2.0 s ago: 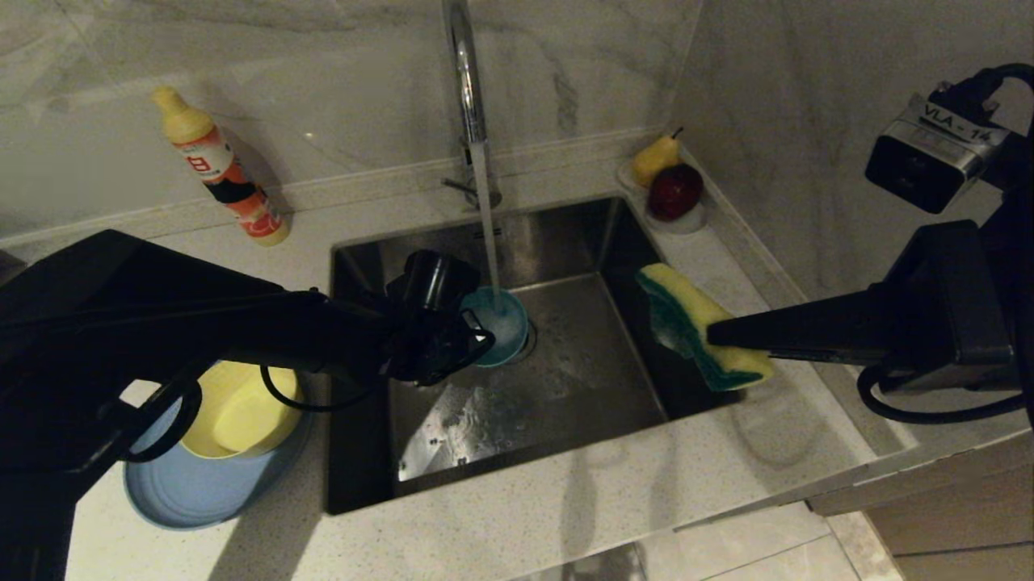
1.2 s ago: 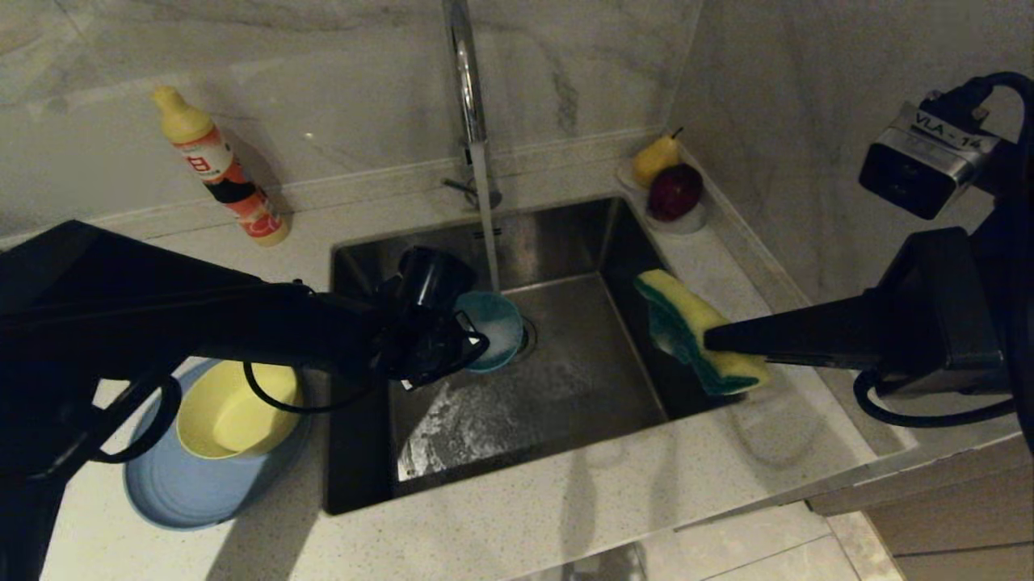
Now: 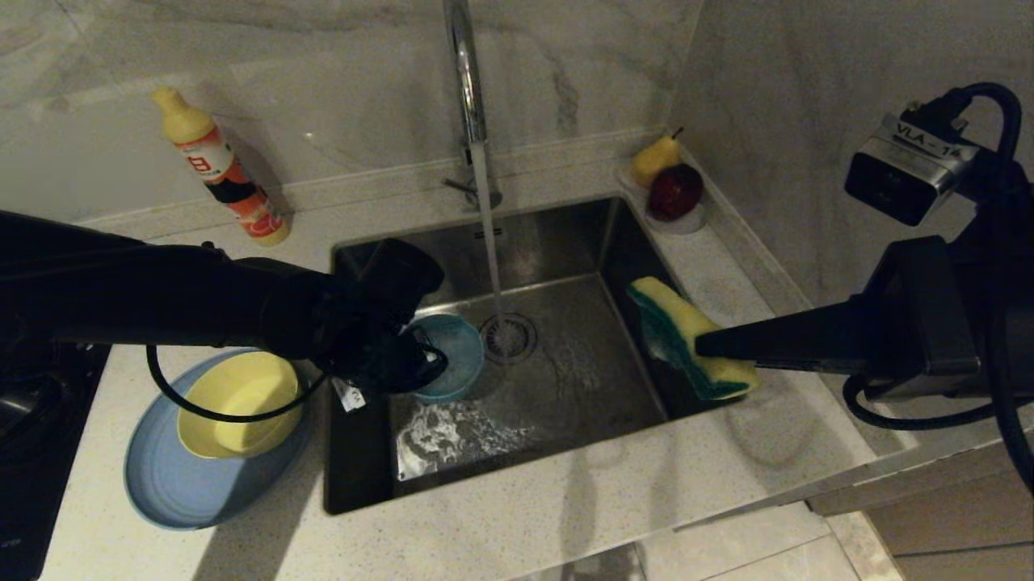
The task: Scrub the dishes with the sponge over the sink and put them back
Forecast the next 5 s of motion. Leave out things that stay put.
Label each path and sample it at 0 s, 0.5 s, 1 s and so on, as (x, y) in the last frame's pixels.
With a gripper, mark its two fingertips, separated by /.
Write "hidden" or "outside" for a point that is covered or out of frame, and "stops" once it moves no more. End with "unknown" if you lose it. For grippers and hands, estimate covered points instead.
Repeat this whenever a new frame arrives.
teal bowl: (439, 358) (420, 311) (414, 289) (409, 269) (404, 249) (396, 257) (388, 266) (361, 272) (303, 275) (126, 280) (49, 314)
yellow and green sponge: (688, 341) (687, 342) (682, 344) (676, 346) (670, 349) (678, 346) (685, 343) (692, 347) (696, 356) (692, 365) (690, 371)
robot's left gripper: (401, 381)/(403, 380) (374, 321)/(377, 320) (368, 285)/(370, 285) (363, 257)/(366, 257) (356, 233)/(359, 233) (351, 228)/(354, 228) (338, 246)/(341, 246) (352, 299)/(355, 298) (271, 306)/(273, 305) (86, 322)/(89, 320) outside
robot's right gripper: (700, 351)/(700, 352) (698, 353)/(698, 354) (694, 354)/(694, 354) (687, 361)/(687, 361) (678, 358)/(678, 359) (674, 350)/(675, 351) (692, 352)/(693, 353) (702, 362)/(702, 362) (707, 367)/(708, 368) (699, 375)/(700, 376) (701, 379)/(701, 380)

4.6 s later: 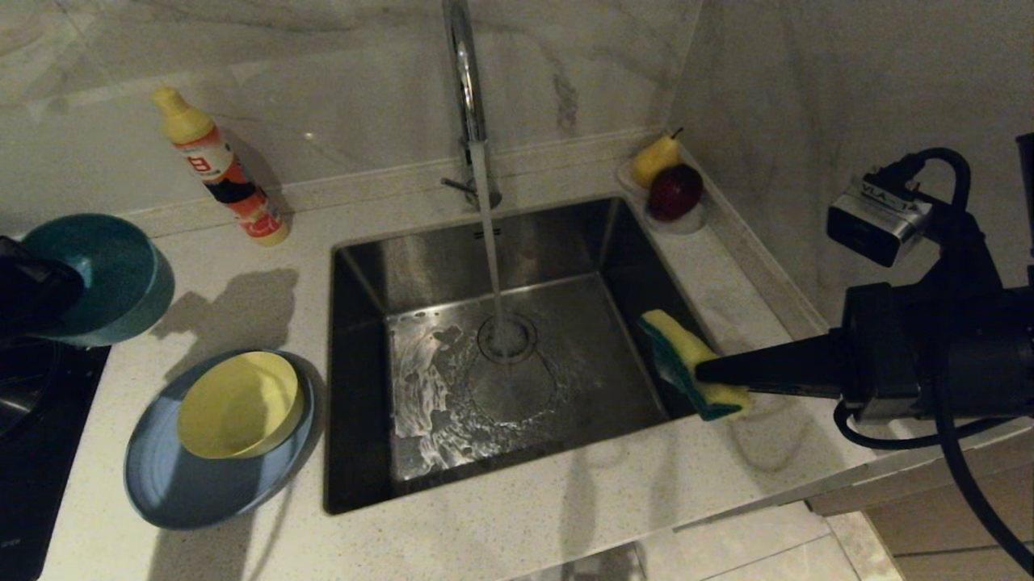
teal bowl: (90, 281) (38, 323) (5, 353) (15, 359) (22, 351) (32, 332) (42, 312) (44, 319) (50, 326) stops
yellow and green sponge: (691, 366) (690, 372) (688, 379) (687, 390) (684, 396) (684, 399) (685, 402) (683, 406) (688, 410) (687, 416) (683, 420)
robot's left gripper: (52, 333)/(55, 330) outside outside outside (15, 400)/(17, 398) outside (31, 354)/(31, 352) (37, 369)/(38, 366) (29, 386)/(41, 350) outside (12, 249)/(14, 247)
robot's right gripper: (699, 378)/(699, 378) (699, 381)/(700, 381) (696, 391)/(696, 391) (692, 404)/(693, 405) (691, 408)/(692, 409) (692, 412)/(693, 413) (693, 415)/(694, 415) (692, 420)/(693, 421) (696, 423)/(697, 424) (694, 430)/(695, 430) (688, 433)/(689, 433)

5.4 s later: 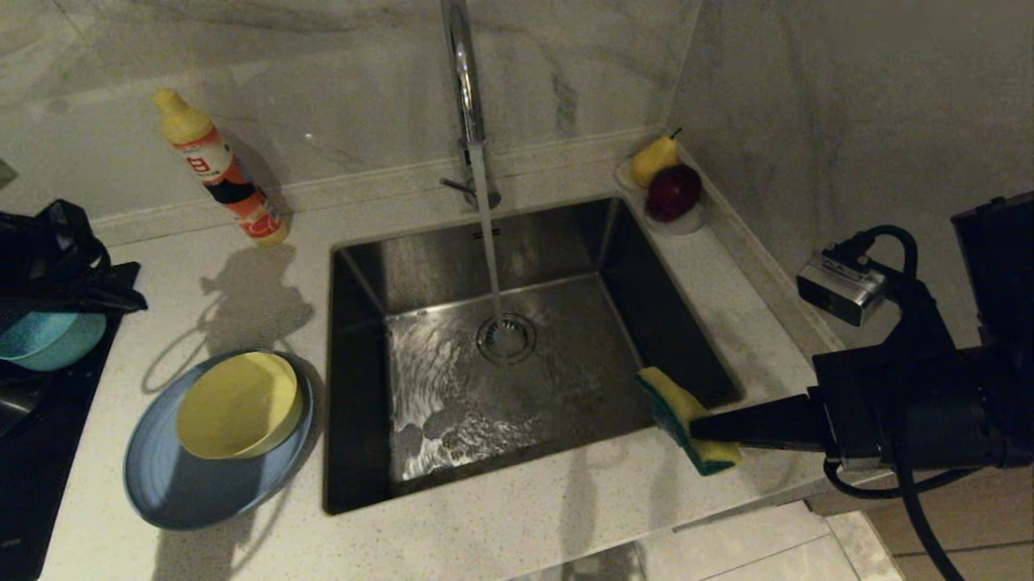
yellow bowl: (241, 405) (241, 405) (241, 405) (241, 405) (238, 406) (218, 409) (204, 412) (207, 410) (213, 403) (207, 396) (196, 392)
blue plate: (220, 439) (220, 439) (220, 439) (220, 439) (218, 439) (205, 442) (196, 444) (196, 444) (200, 442) (211, 435) (216, 430)
yellow and green sponge: (687, 421) (687, 424) (691, 429) (696, 434) (698, 440) (702, 444) (704, 448) (705, 450) (706, 451) (707, 456) (707, 460)
robot's left gripper: (130, 307)/(137, 303) (140, 384)/(203, 350) (152, 420)/(234, 382) (161, 427)/(248, 386) (164, 432)/(253, 391) (127, 439)/(222, 395) (121, 441)/(214, 393) (167, 438)/(255, 390) (182, 430)/(240, 398) (199, 415)/(200, 415) (158, 426)/(159, 425)
robot's right gripper: (693, 435)/(694, 436) (693, 437)/(694, 437) (700, 435)/(701, 436) (702, 447)/(703, 447) (704, 452)/(705, 452) (708, 457)/(709, 458) (711, 463)/(712, 463) (711, 464)/(712, 464) (714, 464)/(714, 464) (715, 471)/(716, 471) (712, 475)/(713, 475)

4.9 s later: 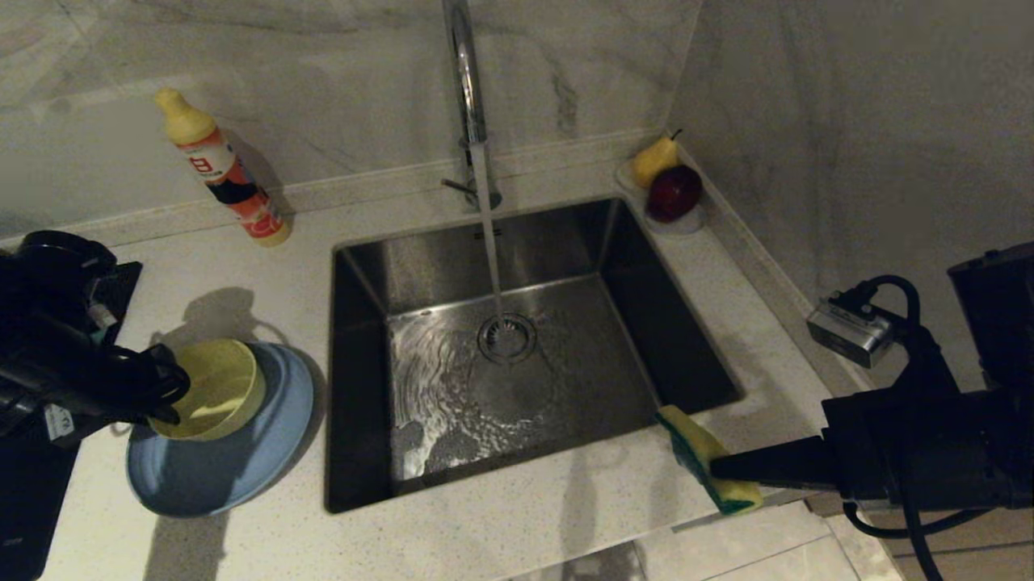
yellow bowl: (202, 391) (157, 400) (128, 383) (155, 320) (261, 282) (416, 278) (456, 297) (488, 317) (495, 322) (491, 324) (471, 319)
blue plate: (220, 429) (189, 434) (175, 436) stops
yellow and green sponge: (708, 460) (705, 462) (704, 464) (704, 468) (702, 470) (701, 468) (706, 471) (711, 474) (710, 479) stops
robot's left gripper: (165, 423)/(166, 423) (108, 440)/(110, 439) (91, 422)/(92, 421) (67, 355)/(68, 354) (250, 310)/(252, 309) (384, 305)/(385, 304) (436, 323)/(437, 322) (459, 341)/(460, 341) (461, 340)/(461, 339) (460, 344)/(461, 343) (431, 344)/(432, 343)
robot's right gripper: (713, 474)/(714, 475) (709, 474)/(710, 474) (711, 478)/(712, 478) (710, 481)/(710, 482) (705, 484)/(706, 484) (706, 482)/(707, 482) (714, 483)/(715, 483) (720, 488)/(720, 488) (719, 491)/(720, 491) stops

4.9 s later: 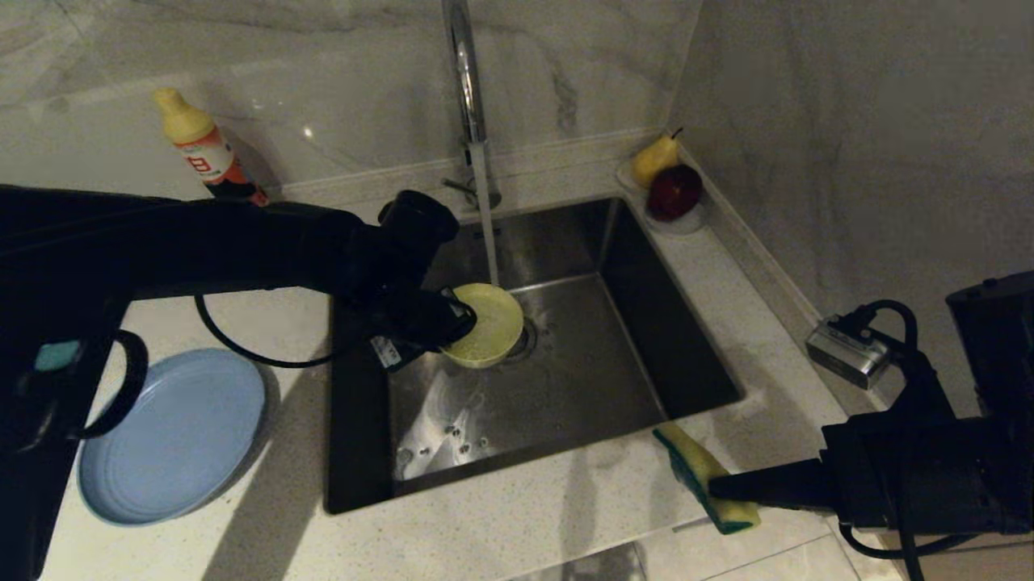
yellow bowl: (478, 326) (423, 276) (392, 228) (376, 193) (368, 186) (375, 225) (407, 264) (440, 302) (473, 293) (487, 280) (493, 282)
yellow and green sponge: (704, 479) (709, 487) (711, 489) (709, 497) (707, 497) (698, 520) (645, 508) (592, 496) (534, 538) (500, 514) (507, 436)
robot's left gripper: (440, 346)/(441, 346) (379, 294)/(380, 293) (348, 243)/(349, 243) (334, 205)/(335, 204) (322, 184)/(323, 184) (332, 226)/(333, 226) (381, 325)/(382, 325) (398, 321)/(399, 321) (435, 299)/(436, 298) (444, 286)/(445, 286) (454, 283)/(455, 282)
robot's right gripper: (712, 493)/(713, 493) (717, 503)/(718, 503) (720, 504)/(720, 505) (718, 513)/(719, 513) (717, 509)/(717, 509) (709, 544)/(709, 544) (673, 542)/(673, 541) (602, 509)/(603, 509) (534, 573)/(536, 572) (502, 542)/(503, 541) (511, 447)/(512, 447)

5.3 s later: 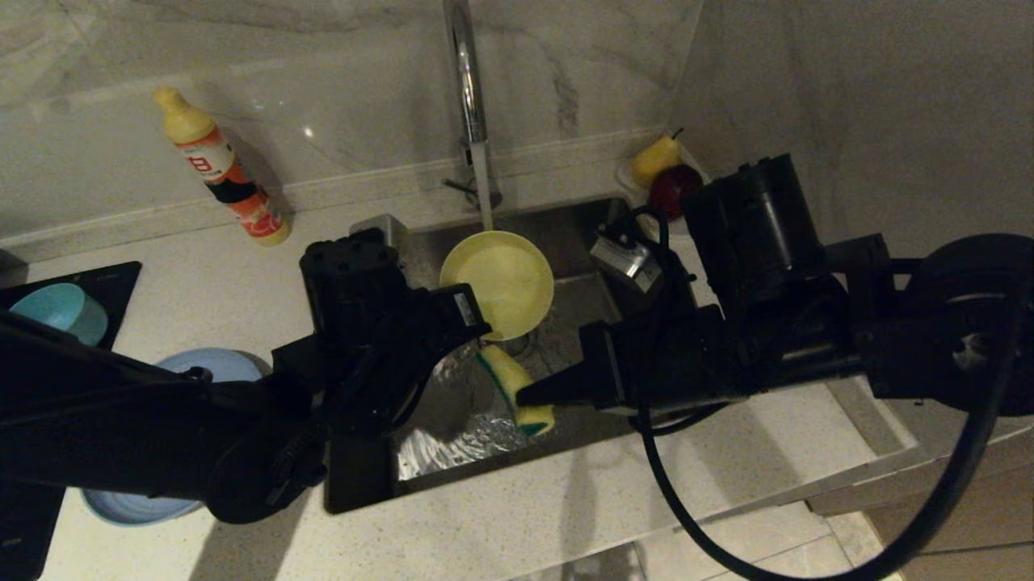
yellow bowl: (496, 286) (492, 291) (494, 288) (489, 285) (483, 280) (476, 274) (473, 265) (484, 276) (484, 277) (476, 276) (467, 275)
yellow and green sponge: (515, 389) (510, 353) (503, 332) (501, 316) (503, 304) (506, 293) (502, 284) (510, 287) (515, 270) (507, 268) (496, 273)
robot's left gripper: (453, 289)/(454, 289) (449, 288)/(450, 288) (450, 286)/(451, 286) (446, 283)/(447, 282) (428, 272)/(429, 272) (425, 268)/(426, 268) (427, 259)/(428, 259) (438, 263)/(439, 263) (435, 281)/(436, 281) (432, 269)/(433, 269) (425, 260)/(426, 260)
robot's right gripper: (512, 405)/(514, 405) (509, 362)/(510, 363) (505, 332)/(506, 333) (503, 317)/(504, 318) (542, 313)/(543, 314) (532, 291)/(533, 292) (522, 287)/(523, 288) (520, 279)/(521, 280) (538, 247)/(539, 247) (513, 271)/(514, 272) (481, 313)/(483, 313)

